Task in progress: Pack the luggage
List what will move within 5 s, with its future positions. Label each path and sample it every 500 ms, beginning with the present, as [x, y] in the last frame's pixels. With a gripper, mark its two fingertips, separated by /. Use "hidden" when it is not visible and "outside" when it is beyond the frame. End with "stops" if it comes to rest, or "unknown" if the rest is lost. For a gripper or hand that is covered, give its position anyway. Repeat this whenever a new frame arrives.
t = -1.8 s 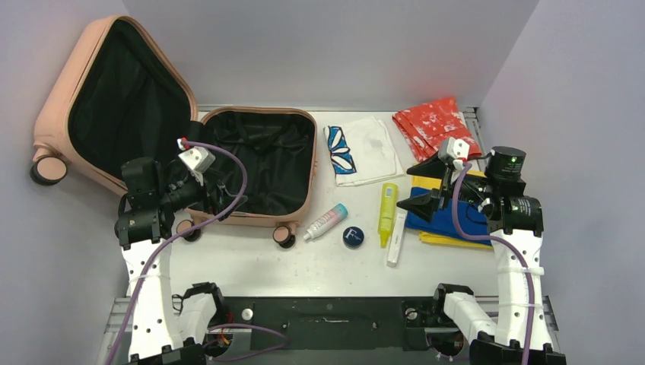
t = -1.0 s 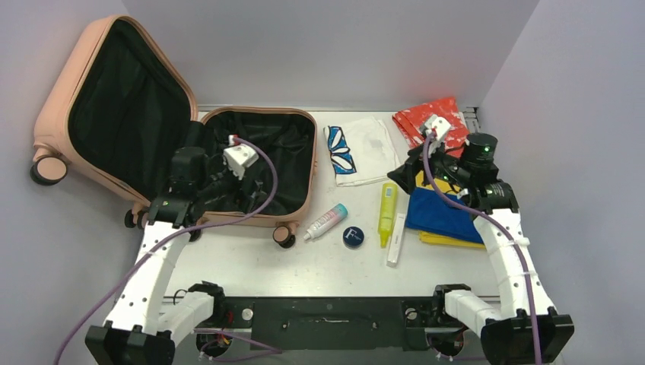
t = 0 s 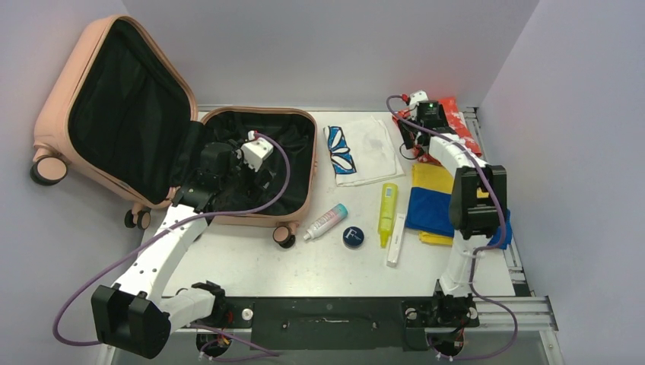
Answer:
red and white patterned cloth: [435, 130] [436, 130] [437, 130] [438, 130] [438, 129] [436, 123] [419, 129] [414, 144] [409, 159] [408, 167] [409, 171]
robot's left gripper: [241, 164]/[266, 184] [241, 166]/[266, 185] [241, 166]/[266, 185] [240, 167]/[265, 185] [248, 158]/[273, 176] [284, 111]/[310, 122] [333, 139]/[350, 132] [359, 158]/[374, 145] [367, 163]/[380, 148] [377, 174]/[389, 159] [381, 179]/[392, 165]
robot's right gripper: [413, 141]/[439, 132] [409, 152]/[432, 140] [415, 153]/[435, 140] [422, 149]/[425, 147] [425, 141]/[428, 138] [429, 125]/[432, 123] [427, 138]/[431, 135] [426, 158]/[430, 155] [422, 173]/[425, 169] [415, 190]/[418, 185] [411, 192]/[430, 170]

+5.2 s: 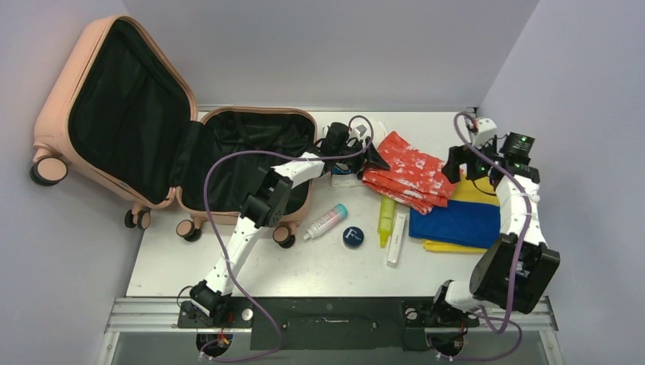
red and white patterned cloth: [409, 172] [408, 169] [405, 158] [403, 146] [396, 129] [385, 117] [381, 124] [376, 123] [357, 118] [337, 111] [326, 105]
robot's left gripper: [383, 176]/[389, 168] [385, 168]/[388, 167] [388, 154]/[392, 153] [397, 131]/[401, 131] [385, 107]/[389, 108] [384, 102]/[387, 103] [380, 107]/[383, 109] [379, 105]/[381, 108] [362, 104]/[365, 106] [318, 95]/[323, 98] [310, 84]/[315, 87]
robot's right gripper: [441, 171]/[467, 162] [440, 186]/[465, 189] [438, 180]/[460, 187] [434, 163]/[449, 172] [428, 155]/[429, 172] [418, 149]/[407, 169] [416, 142]/[404, 163] [398, 141]/[387, 162] [382, 136]/[372, 157] [355, 134]/[346, 154] [362, 144]/[357, 162]

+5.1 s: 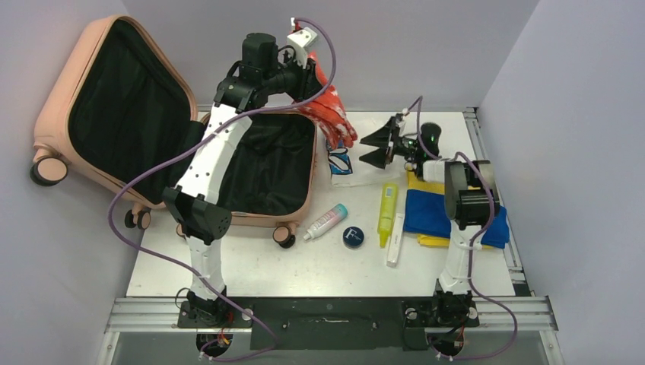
red and white patterned cloth: [324, 104] [326, 115] [310, 132] [293, 140] [277, 147] [263, 152] [251, 154] [244, 154] [244, 153] stops
robot's left gripper: [320, 84]/[324, 88] [334, 100]/[336, 104] [292, 124]/[295, 126] [259, 135]/[264, 137] [240, 150]/[244, 153] [234, 153]/[238, 155] [197, 157]/[222, 163] [190, 138]/[220, 146] [216, 133]/[238, 148] [238, 142]/[247, 170] [257, 172]/[254, 199]
robot's right gripper: [361, 142]/[360, 158] [382, 152]/[396, 163] [392, 145]/[408, 153] [392, 147]/[408, 156] [394, 143]/[411, 150] [394, 143]/[411, 150] [394, 143]/[411, 150] [394, 143]/[411, 151] [393, 143]/[410, 150] [402, 137]/[422, 139] [406, 151]/[426, 153]

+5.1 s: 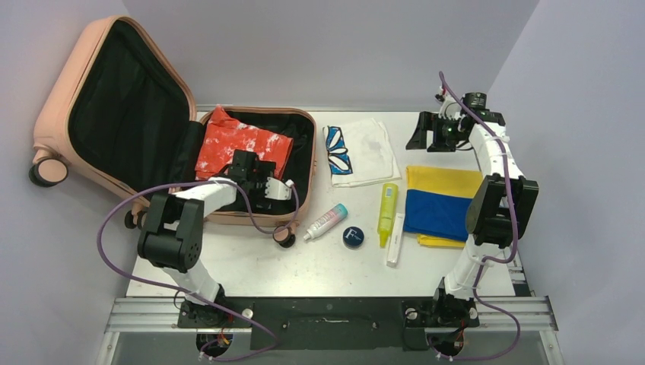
red and white patterned cloth: [242, 149] [241, 144] [240, 139] [239, 137] [240, 138] [241, 143] [244, 155] [245, 161] stops
robot's left gripper: [258, 168]/[255, 195] [255, 171]/[255, 179] [252, 164]/[254, 169] [250, 156]/[252, 161] [251, 158]/[253, 163] [254, 162]/[256, 167] [252, 163]/[260, 188] [229, 121]/[248, 143] [227, 135]/[235, 142] [216, 142]/[218, 143] [210, 138]/[217, 142]

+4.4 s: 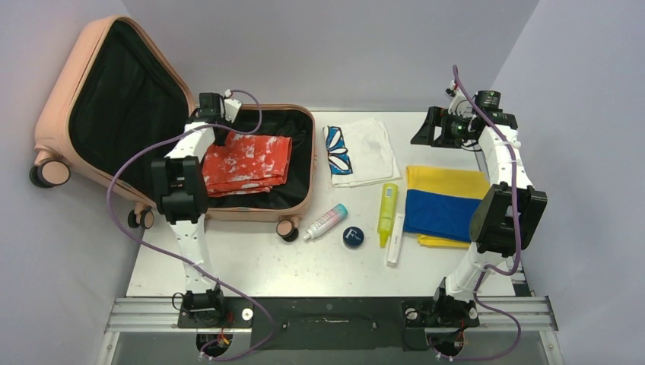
robot's left gripper: [216, 140]/[218, 141] [211, 141]/[218, 144] [208, 158]/[211, 159] [211, 148]/[222, 156] [272, 156]/[277, 164] [268, 147]/[284, 166] [264, 115]/[288, 135] [263, 143]/[285, 160] [275, 131]/[298, 147] [289, 126]/[312, 142] [297, 129]/[320, 146]
robot's right gripper: [412, 142]/[431, 144] [412, 142]/[431, 144] [412, 142]/[431, 144] [412, 142]/[431, 145] [416, 143]/[437, 144] [427, 156]/[452, 152] [415, 220]/[428, 195] [411, 234]/[420, 205] [410, 233]/[420, 205] [404, 236]/[412, 209] [406, 235]/[418, 207]

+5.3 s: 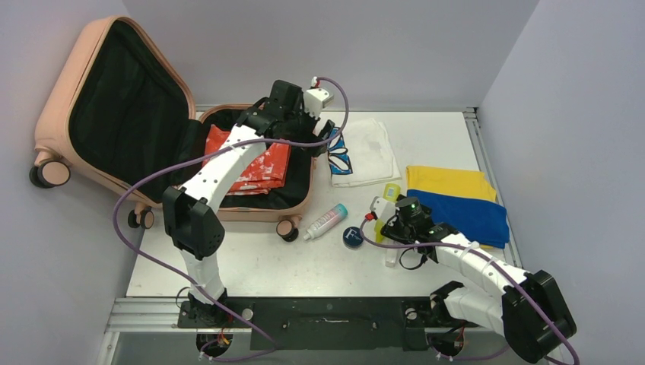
robot's left gripper: [304, 133]/[326, 149] [308, 135]/[330, 151] [352, 146]/[370, 145] [397, 185]/[409, 168] [404, 205]/[421, 188] [409, 212]/[427, 195] [413, 214]/[430, 197] [412, 213]/[429, 197] [412, 216]/[429, 199] [413, 216]/[428, 202] [407, 211]/[419, 201]
robot's right gripper: [406, 229]/[416, 209] [411, 217]/[413, 214] [424, 198]/[427, 196] [425, 199]/[428, 197] [424, 201]/[426, 199] [419, 206]/[421, 204] [415, 210]/[417, 208] [423, 201]/[425, 199] [422, 202]/[425, 199] [416, 212]/[418, 210] [408, 230]/[419, 211]

